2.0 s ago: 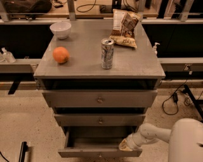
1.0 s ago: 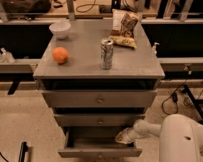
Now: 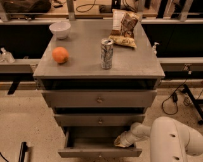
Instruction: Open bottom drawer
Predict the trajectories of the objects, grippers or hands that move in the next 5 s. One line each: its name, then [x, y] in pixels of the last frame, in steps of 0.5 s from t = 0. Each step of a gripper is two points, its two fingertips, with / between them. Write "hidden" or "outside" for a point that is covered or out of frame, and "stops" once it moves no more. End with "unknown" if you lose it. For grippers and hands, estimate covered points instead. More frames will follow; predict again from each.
white gripper with yellow fingers: [114, 143]/[115, 145] [114, 144]/[115, 146] [115, 146]/[116, 147] [115, 146]/[116, 148] [115, 147]/[116, 149] [116, 148]/[116, 150] [116, 144]/[116, 146] [115, 140]/[115, 143] [111, 141]/[111, 143] [106, 142]/[107, 144] [104, 143]/[104, 145]

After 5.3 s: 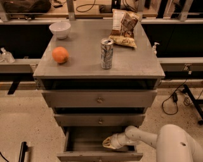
white gripper with yellow fingers: [103, 144]/[103, 146] [101, 146]/[102, 148] [100, 147]/[100, 149] stops

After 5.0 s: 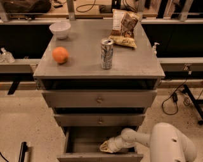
white gripper with yellow fingers: [100, 147]/[100, 150] [100, 147]/[100, 150] [100, 147]/[100, 150] [100, 147]/[100, 149] [99, 146]/[100, 148] [99, 145]/[99, 147] [98, 143]/[98, 145] [96, 141]/[97, 143] [95, 139]/[95, 141] [95, 143]/[96, 145] [96, 146]/[97, 148]

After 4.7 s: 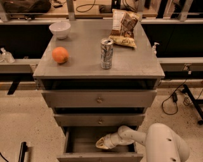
white gripper with yellow fingers: [96, 144]/[96, 146] [96, 146]/[97, 148] [97, 148]/[97, 150] [97, 149]/[97, 151] [97, 150]/[97, 152] [97, 150]/[97, 152] [97, 150]/[97, 152] [97, 150]/[97, 152] [97, 150]/[97, 152] [97, 148]/[97, 153] [97, 144]/[98, 154]

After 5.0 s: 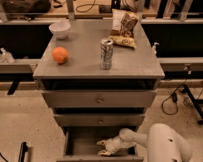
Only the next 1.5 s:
white gripper with yellow fingers: [97, 144]/[98, 154] [97, 146]/[99, 154] [99, 147]/[99, 150] [99, 146]/[99, 148]

